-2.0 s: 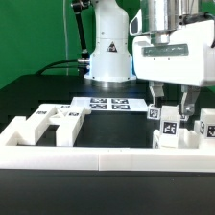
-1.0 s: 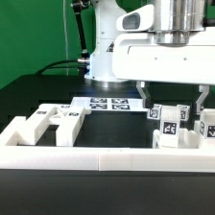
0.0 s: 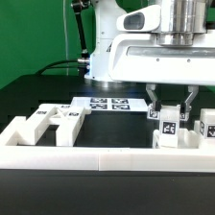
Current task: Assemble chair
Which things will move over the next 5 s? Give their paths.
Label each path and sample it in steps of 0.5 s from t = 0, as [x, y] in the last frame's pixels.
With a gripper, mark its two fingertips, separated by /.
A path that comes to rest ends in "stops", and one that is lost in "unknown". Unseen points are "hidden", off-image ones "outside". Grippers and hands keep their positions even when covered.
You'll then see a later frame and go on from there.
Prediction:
gripper: [162, 110]/[180, 111] [162, 109]/[179, 112] [164, 109]/[176, 113] [166, 109]/[175, 113] [169, 109]/[169, 113] [171, 109]/[170, 113] [166, 109]/[180, 115] [161, 109]/[185, 116] [156, 111]/[191, 117] [153, 111]/[192, 116] [161, 112]/[184, 115]

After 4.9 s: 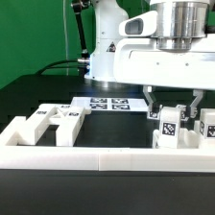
gripper: [157, 112]/[188, 115] [164, 112]/[181, 114] [167, 112]/[179, 115] [168, 112]/[177, 115] [172, 112]/[174, 115] [175, 112]/[172, 115] [174, 109]/[177, 115] [169, 109]/[183, 116] [156, 108]/[189, 115] [152, 108]/[190, 114] [153, 109]/[192, 113]

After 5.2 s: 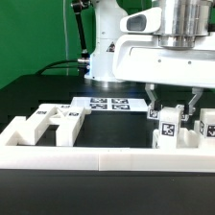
gripper: [160, 110]/[185, 112] [164, 110]/[181, 112] [166, 109]/[178, 113] [167, 109]/[177, 113] [169, 109]/[172, 113] [169, 109]/[169, 112] [168, 109]/[169, 113] [165, 99]/[181, 106] [164, 99]/[181, 106] [153, 94]/[180, 100] [148, 95]/[185, 99]

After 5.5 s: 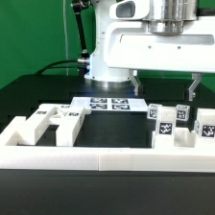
white chair leg: [166, 129] [166, 129] [166, 129] [166, 129] [166, 129] [166, 129] [166, 129] [166, 129] [166, 129] [165, 129] [163, 123]
white chair seat: [184, 143] [184, 143] [184, 143] [184, 143] [184, 143] [184, 143] [184, 143] [184, 143] [183, 143] [183, 143] [180, 138]
white chair leg: [206, 130] [206, 130] [206, 130] [206, 130] [206, 130] [206, 130] [206, 130] [206, 130] [206, 130] [206, 130] [204, 124]
gripper: [144, 96]/[184, 98] [147, 97]/[185, 97] [145, 102]/[183, 102] [141, 119]/[177, 121] [139, 123]/[175, 125] [137, 125]/[173, 126] [139, 126]/[175, 126] [146, 131]/[183, 132] [144, 137]/[179, 138] [149, 140]/[169, 140] [148, 137]/[166, 138]

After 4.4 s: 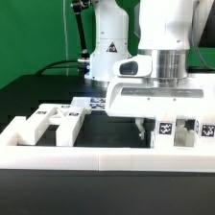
white chair leg: [166, 129] [165, 129] [156, 101] [153, 101] [144, 98] [139, 99] [133, 101] [126, 108] [118, 116] [115, 121] [107, 125]
white chair seat: [183, 143] [182, 143] [175, 119] [172, 118] [164, 110] [160, 108] [153, 106] [146, 109] [140, 113] [136, 115] [130, 116]
white chair leg: [206, 130] [205, 130] [199, 102] [196, 102] [187, 98] [181, 99] [174, 101] [164, 111] [156, 119] [151, 124] [142, 129]
gripper: [146, 140]/[173, 141] [150, 139]/[167, 140] [145, 117]/[163, 118] [142, 112]/[161, 112] [135, 99]/[153, 99] [132, 98]/[150, 98] [128, 92]/[145, 93] [122, 94]/[138, 95] [118, 96]/[134, 98] [115, 97]/[131, 100] [108, 99]/[124, 102]

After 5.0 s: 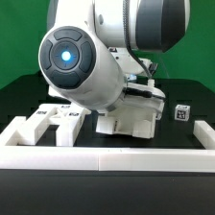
white chair leg: [107, 125] [108, 128] stops
white chair seat: [130, 116] [132, 113] stops
white chair leg: [142, 129] [140, 134] [139, 136] stops
gripper: [108, 99]/[124, 102] [99, 100]/[129, 106] [92, 80]/[124, 84] [90, 72]/[123, 76] [79, 83]/[115, 84] [76, 88]/[112, 88] [64, 89]/[103, 87] [41, 95]/[81, 96] [37, 104]/[75, 105] [42, 106]/[77, 107] [44, 108]/[78, 109]

